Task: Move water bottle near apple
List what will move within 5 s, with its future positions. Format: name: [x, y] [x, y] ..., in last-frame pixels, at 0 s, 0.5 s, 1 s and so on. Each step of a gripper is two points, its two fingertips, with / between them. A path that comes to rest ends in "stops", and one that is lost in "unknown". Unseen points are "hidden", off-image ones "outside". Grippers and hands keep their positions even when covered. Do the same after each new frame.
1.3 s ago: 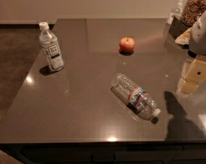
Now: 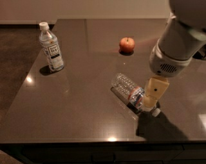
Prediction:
clear plastic water bottle with red and blue label: [135, 94] [135, 94] [135, 94] [135, 94] [135, 85] [138, 72] [144, 63] [146, 59] [145, 59] [144, 59] [144, 61]
robot gripper with tan fingers: [146, 110]/[148, 95] [133, 115]/[141, 97] [127, 116]/[141, 96] [130, 107]/[138, 94] [132, 94]/[137, 85] [136, 79]/[140, 71] [141, 70]/[145, 62] [144, 66]/[148, 59] [143, 65]/[147, 58] [141, 66]/[146, 58] [141, 67]/[146, 58]

